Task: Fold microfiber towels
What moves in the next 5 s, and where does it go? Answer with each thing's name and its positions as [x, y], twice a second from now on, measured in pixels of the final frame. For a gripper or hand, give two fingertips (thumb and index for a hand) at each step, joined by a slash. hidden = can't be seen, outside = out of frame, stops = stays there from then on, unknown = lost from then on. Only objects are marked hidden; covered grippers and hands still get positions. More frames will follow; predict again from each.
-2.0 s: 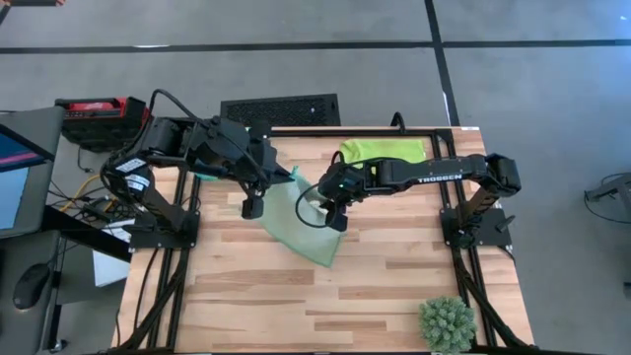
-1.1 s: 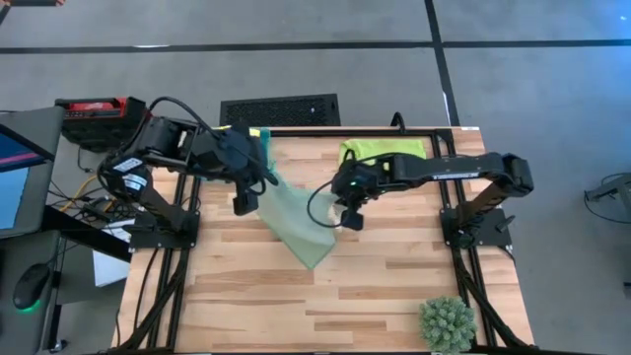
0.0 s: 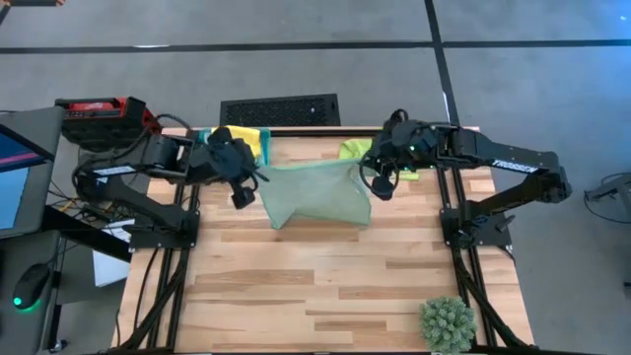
pale green microfiber towel: [315, 192] [320, 148] [320, 184] [317, 227] [315, 238] stops
robot's left gripper: [258, 167]/[258, 167] [278, 126]/[278, 126] [265, 186]/[265, 186] [267, 238]/[267, 238] [265, 270]/[265, 270] [267, 282]/[267, 282] [267, 289]/[267, 289] [262, 267]/[262, 267] [260, 250]/[260, 250] [258, 243]/[259, 244] [255, 233]/[262, 239]
robot's right gripper: [359, 163]/[359, 163] [363, 122]/[363, 122] [371, 189]/[371, 189] [374, 235]/[374, 235] [375, 262]/[375, 261] [376, 264]/[376, 263] [372, 267]/[372, 267] [361, 242]/[361, 241] [355, 227]/[355, 227] [352, 221]/[352, 218] [347, 212]/[347, 201]

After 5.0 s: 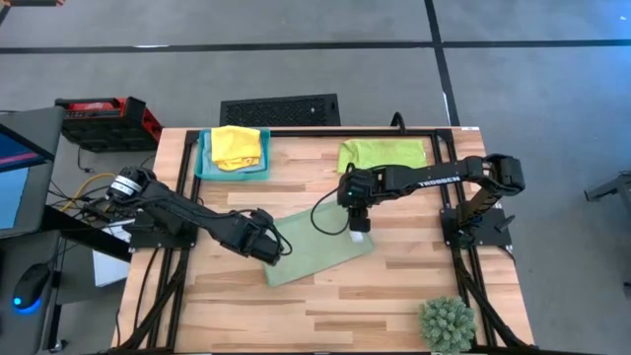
pale green microfiber towel: [314, 242] [313, 241] [313, 241] [312, 240] [310, 240] [317, 237] [329, 232] [339, 229] stops
robot's left gripper: [255, 233]/[262, 239] [264, 249]/[269, 257] [272, 279]/[273, 290] [271, 275]/[273, 284] [267, 277]/[268, 283] [272, 264]/[272, 264] [320, 230]/[320, 230] [356, 223]/[356, 223] [357, 223]/[357, 226] [356, 222]/[355, 232] [313, 233]/[312, 244]
robot's right gripper: [347, 212]/[347, 201] [349, 210]/[351, 196] [352, 226]/[352, 211] [353, 230]/[354, 216] [353, 230]/[354, 215] [359, 228]/[359, 213] [364, 222]/[365, 207] [366, 223]/[366, 208] [371, 222]/[371, 207] [375, 221]/[376, 206] [375, 216]/[377, 201]

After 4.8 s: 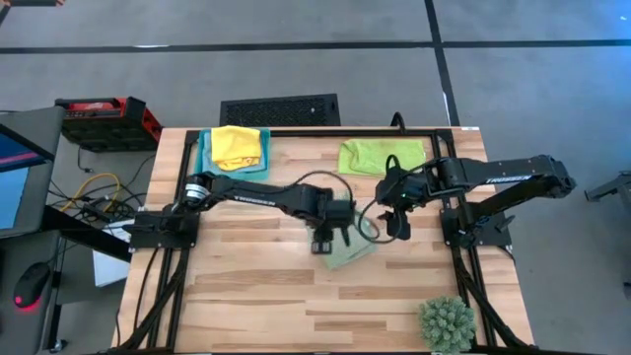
pale green microfiber towel: [341, 231] [340, 230] [337, 229] [337, 228] [336, 227] [333, 226] [332, 227] [332, 227] [332, 227] [332, 227] [322, 224]
robot's left gripper: [330, 223]/[330, 234] [321, 241]/[321, 252] [326, 250]/[325, 260] [316, 244]/[315, 254] [308, 231]/[308, 240] [307, 214]/[306, 223] [305, 207]/[306, 216] [309, 213]/[315, 218] [310, 208]/[315, 213] [311, 209]/[315, 215] [303, 212]/[303, 212]
robot's right gripper: [378, 219]/[379, 204] [360, 212]/[361, 198] [340, 211]/[341, 199] [341, 210]/[342, 198] [347, 217]/[348, 206] [351, 226]/[354, 216] [351, 217]/[353, 206] [358, 210]/[359, 198] [363, 209]/[363, 197] stops

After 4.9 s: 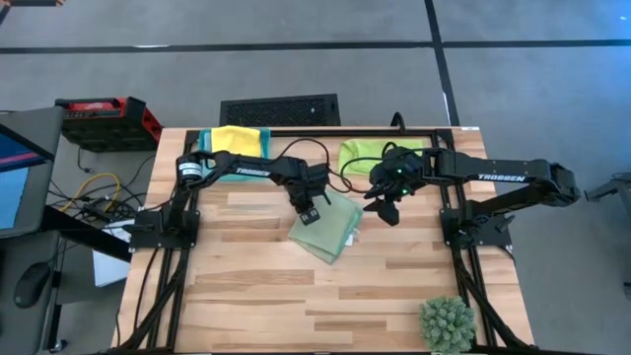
pale green microfiber towel: [326, 226] [292, 210] [264, 189] [240, 164] [238, 155] stops
hand on the left: outside outside outside [207, 352]/[198, 343] [210, 340]/[205, 329] [214, 330]/[207, 321] [217, 321]/[208, 316] [213, 327]/[204, 319] [211, 331]/[202, 321] outside outside
robot's left gripper: [306, 212]/[306, 212] [277, 197]/[277, 197] [242, 162]/[242, 162] [231, 139]/[231, 139] [240, 129]/[240, 129] [233, 128]/[233, 128] [241, 131]/[241, 131] [246, 129]/[244, 134] [236, 145]/[236, 152] [223, 159]/[224, 166] [222, 145]/[224, 152]

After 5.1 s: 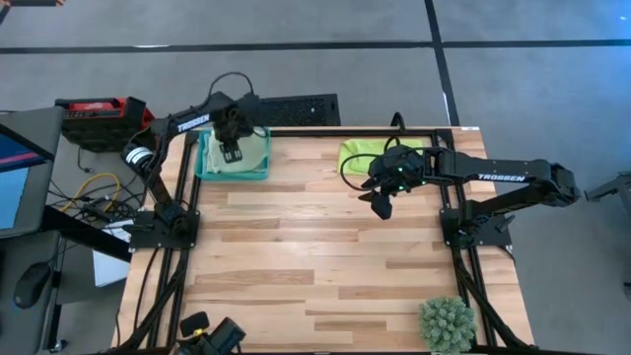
lime green microfiber towel: [383, 159] [383, 159] [383, 159] [380, 164] [368, 188] [355, 212] [350, 221] stops
robot's left gripper: [223, 142]/[225, 150] [277, 147]/[279, 154] [293, 149]/[295, 157] [291, 146]/[294, 154] [288, 149]/[290, 157] [272, 167]/[275, 174] [273, 192]/[275, 200] [304, 223]/[308, 230] [317, 233]/[321, 239] stops
robot's right gripper: [359, 199]/[362, 187] [369, 183]/[375, 172] [363, 170]/[372, 163] [359, 166]/[369, 161] [352, 188]/[360, 182] [337, 224]/[345, 218] [328, 245]/[335, 237] [357, 213]/[365, 205] [365, 214]/[370, 202] stops

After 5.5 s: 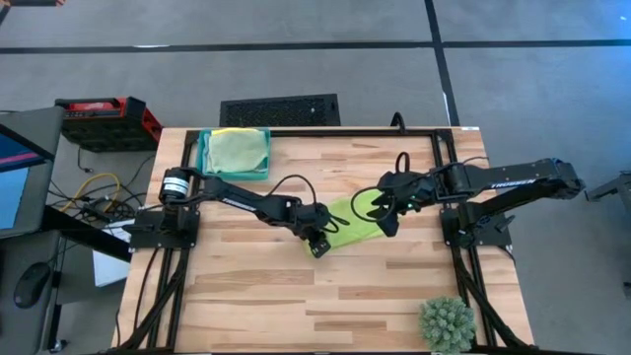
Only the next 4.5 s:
lime green microfiber towel: [350, 221] [350, 221] [339, 226] [330, 231] [323, 235] [317, 239] stops
robot's left gripper: [322, 236]/[325, 242] [322, 238]/[322, 239] [311, 235]/[311, 235] [288, 242]/[288, 242] [281, 251]/[281, 252] [278, 250]/[283, 256] [282, 233]/[288, 241] [278, 213]/[285, 221] stops
robot's right gripper: [367, 215]/[372, 203] [368, 215]/[372, 204] [371, 216]/[376, 204] [372, 216]/[377, 205] [374, 216]/[379, 205] [374, 216]/[379, 205] [369, 213]/[373, 201] [347, 206]/[352, 196] [349, 209]/[353, 199] [347, 212]/[349, 203]

